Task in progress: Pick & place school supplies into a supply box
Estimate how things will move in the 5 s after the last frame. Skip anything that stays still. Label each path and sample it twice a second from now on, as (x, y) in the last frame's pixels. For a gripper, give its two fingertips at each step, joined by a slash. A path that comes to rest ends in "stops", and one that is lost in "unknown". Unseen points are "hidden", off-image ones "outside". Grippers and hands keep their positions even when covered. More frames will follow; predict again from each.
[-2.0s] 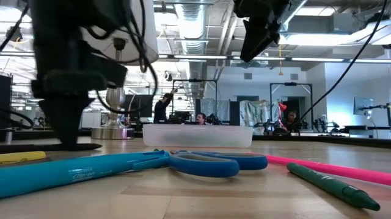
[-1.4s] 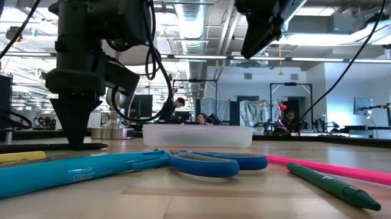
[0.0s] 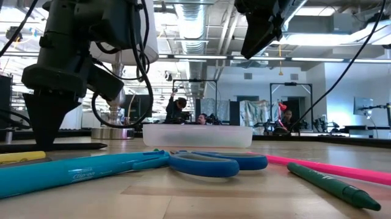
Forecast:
black pen: (45, 147) (45, 147) (45, 147) (57, 139) (91, 114) (177, 101) (184, 102) (188, 113) hidden hidden hidden
robot's left gripper: (30, 153)/(28, 156) (34, 159)/(32, 161) (38, 160)/(37, 160) (47, 149)/(46, 149) (89, 118)/(89, 118) (177, 103)/(177, 103) (183, 102)/(184, 102) (185, 119)/(185, 119) (184, 123)/(185, 123) (185, 100)/(187, 97) (162, 79)/(161, 74)
robot's right gripper: (243, 56)/(246, 59) (244, 56)/(247, 59) (243, 56)/(247, 59) (243, 56)/(247, 59) (248, 53)/(250, 56) (259, 49)/(261, 52) (259, 46)/(262, 50) (259, 46)/(262, 50) (260, 46)/(263, 50) (265, 45)/(269, 51) (281, 62)/(284, 69)

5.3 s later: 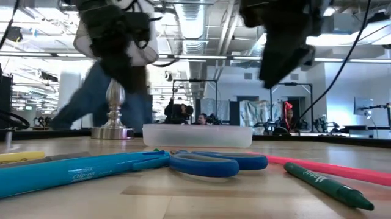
pink pencil: (335, 170) (335, 170) (335, 170) (335, 170) (339, 169) (350, 164) (354, 162) (357, 159) stops
robot's left gripper: (132, 92)/(131, 86) (108, 91)/(106, 86) (111, 88)/(109, 83) stops
robot's right gripper: (263, 81)/(267, 88) (259, 116)/(271, 125) (260, 128)/(274, 135) (271, 152)/(285, 158) (301, 167)/(315, 170) (343, 174)/(347, 174) (350, 171)/(352, 171) (331, 166)/(333, 165) (337, 162)/(343, 160) (359, 166)/(365, 164) (373, 169)/(376, 167)

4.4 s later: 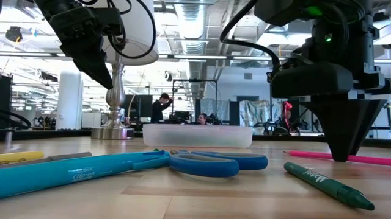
pink pencil: (356, 159) (357, 159) (357, 159) (340, 151) (294, 130) (248, 109) (213, 100) (204, 110) (200, 123) (198, 138) (198, 144)
robot's left gripper: (112, 88)/(110, 84) (111, 88)/(110, 83) (115, 85)/(114, 80) (115, 85)/(114, 80) (115, 85)/(115, 80) (117, 85)/(119, 80) (119, 84)/(124, 77) (126, 78)/(133, 70) (125, 79)/(132, 71) (120, 80)/(126, 70) (65, 70)/(75, 49)
robot's right gripper: (354, 165)/(360, 163) (373, 169)/(378, 167) (365, 167)/(367, 167) (359, 162)/(359, 161) (324, 116)/(324, 116) (248, 98)/(248, 98) (206, 100)/(206, 100) (200, 104)/(200, 104) (200, 118)/(201, 118) (202, 113)/(204, 113) (219, 72)/(221, 73)

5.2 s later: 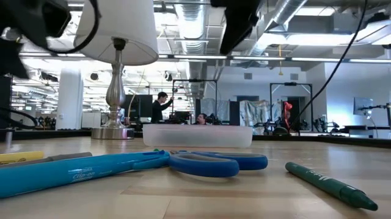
yellow marker: (13, 158) (13, 158) (13, 158) (13, 158) (14, 158) (19, 157) (45, 151) (113, 127) (167, 99) hidden hidden
robot's left gripper: (31, 76)/(46, 49) outside/(1, 99) outside outside outside outside (44, 159)/(44, 160) (112, 135)/(112, 135) (192, 97)/(193, 97) (194, 110)/(194, 110) (193, 112)/(194, 113)
robot's right gripper: (222, 54)/(223, 56) (235, 28)/(236, 31) (248, 14)/(248, 18) (256, 12)/(256, 16) stops

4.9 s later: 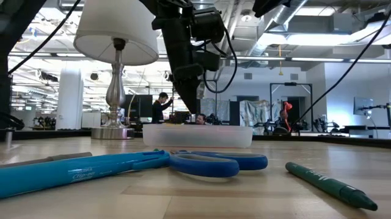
green crayon: (331, 186) (330, 186) (329, 186) (329, 186) (330, 186) (331, 186) (332, 187) (341, 190) (367, 185) (382, 170) (371, 147)
robot's left gripper: (193, 112)/(194, 113) (184, 88)/(185, 88) (157, 47)/(156, 43) (114, 51)/(111, 45) (113, 47)/(110, 41) (113, 47)/(110, 41) (113, 47)/(110, 41) (112, 48)/(109, 42) (113, 48)/(110, 42) (116, 44)/(114, 37) (116, 44)/(114, 38)
robot's right gripper: (255, 12)/(256, 17) outside/(260, 6) (253, 10)/(255, 18) (257, 54)/(268, 62) (286, 77)/(309, 87) (290, 131)/(319, 141) (307, 141)/(333, 147) (304, 186)/(335, 193) outside outside (374, 156)/(374, 156)

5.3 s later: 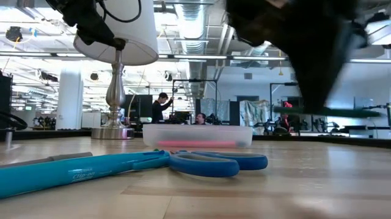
green crayon: (327, 112) (243, 92) (211, 92) (214, 106) hidden hidden hidden hidden hidden hidden hidden
robot's left gripper: (116, 44)/(114, 38) (117, 43)/(115, 37) (117, 44)/(116, 37) (127, 42)/(129, 35) (132, 49)/(135, 42) (123, 60)/(126, 51) (90, 62)/(94, 46) (68, 96)/(76, 83) (28, 133)/(41, 125) (15, 139)/(30, 133) (14, 155)/(27, 150)
robot's right gripper: (316, 115)/(316, 115) (234, 80)/(234, 80) (207, 94)/(207, 94) (212, 108)/(212, 108) (209, 112)/(211, 111) (209, 84)/(211, 85) (224, 29)/(224, 33) (245, 1)/(244, 6) outside outside/(257, 2) outside/(257, 2)

